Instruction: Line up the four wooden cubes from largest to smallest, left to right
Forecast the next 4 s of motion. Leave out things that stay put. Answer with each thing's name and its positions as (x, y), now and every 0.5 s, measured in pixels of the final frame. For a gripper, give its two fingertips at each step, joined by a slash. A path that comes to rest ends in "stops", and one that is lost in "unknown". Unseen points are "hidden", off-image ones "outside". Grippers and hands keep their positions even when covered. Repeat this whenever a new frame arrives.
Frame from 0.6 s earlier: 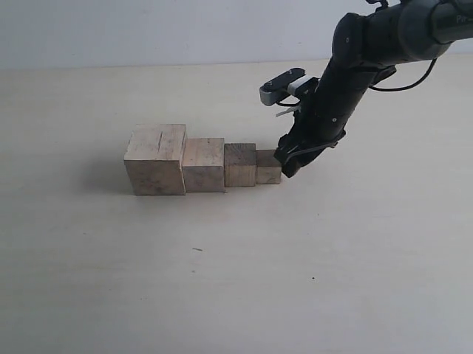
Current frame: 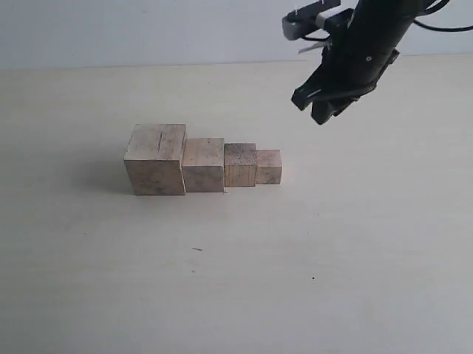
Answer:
robot's right gripper: (314, 120)/(330, 112) (332, 64)/(333, 64) (409, 42)/(409, 42) outside outside outside outside outside outside

